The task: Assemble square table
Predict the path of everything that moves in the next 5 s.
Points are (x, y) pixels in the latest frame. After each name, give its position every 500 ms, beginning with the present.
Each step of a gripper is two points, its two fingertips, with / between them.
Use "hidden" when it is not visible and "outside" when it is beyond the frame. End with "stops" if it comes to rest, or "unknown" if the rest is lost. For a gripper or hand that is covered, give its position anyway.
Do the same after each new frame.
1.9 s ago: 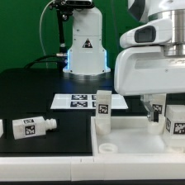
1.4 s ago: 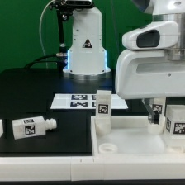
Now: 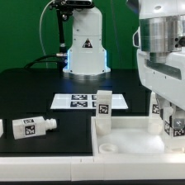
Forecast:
gripper: (168, 120)/(176, 126) (168, 115)/outside (160, 120)/outside (155, 131)/outside (164, 130)/(181, 132) (163, 129)/(172, 135) (164, 127)/(171, 134) (164, 123)/outside (162, 123)/outside (172, 124)/outside (176, 124)/outside

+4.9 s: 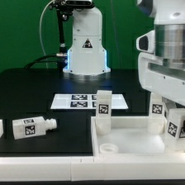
gripper: (176, 123)/outside (178, 124)/(183, 131) (167, 124)/outside (160, 127)/outside (170, 128)/outside (171, 125)/(180, 130) (175, 125)/(181, 131) (163, 131)/outside (161, 123)/outside (168, 121)/outside (173, 119)/outside

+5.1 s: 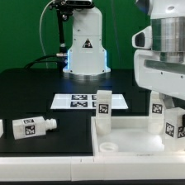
gripper: (174, 119)/outside (182, 121)/(183, 127) (180, 122)/(180, 128) (177, 103)/(181, 114) (173, 100)/(178, 110) (144, 98)/(154, 107) (109, 93)/(127, 99) (66, 95)/(79, 100) (61, 97)/(73, 103) (27, 115)/(37, 124) (27, 125)/(34, 132)

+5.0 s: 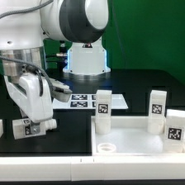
white table leg with tags: (34, 127) (34, 122) (35, 106) (37, 109) (38, 111) (39, 115) (41, 115) stops
gripper: (27, 125)/(34, 132) (33, 118)/(40, 121) (30, 105)/(40, 106) (31, 107)/(43, 109) (32, 109)/(44, 111) (25, 108)/(50, 112) (36, 107)/(65, 106) (30, 110)/(60, 107) (34, 108)/(63, 106) (30, 110)/(58, 108) (28, 113)/(56, 112)

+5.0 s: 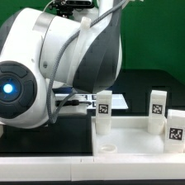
white table leg with tags: (41, 115) (40, 110) (40, 106) (39, 98) (39, 90) (69, 91) (108, 95) (113, 100) (113, 108) (111, 116) (110, 125)
gripper: (28, 113)/(56, 112) (35, 113)/(47, 112) (38, 100)/(51, 99) (32, 97)/(46, 97) (29, 83)/(45, 82) (64, 84)/(82, 85) (99, 85)/(117, 86) (109, 93)/(126, 94) (106, 97)/(123, 97) (103, 106)/(120, 107) (103, 115)/(120, 115)

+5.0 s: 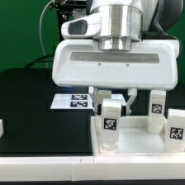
white table leg with tags: (110, 125) (110, 128) (112, 129) (112, 129) (110, 129) (109, 129) stops
gripper: (103, 115)/(120, 115) (103, 120)/(120, 121) (96, 120)/(126, 122) (93, 118)/(133, 121) (91, 119)/(127, 122) (102, 119)/(118, 123) (106, 119)/(116, 125) (110, 119)/(113, 125) (97, 119)/(124, 127) (94, 122)/(133, 125) (101, 123)/(124, 124)

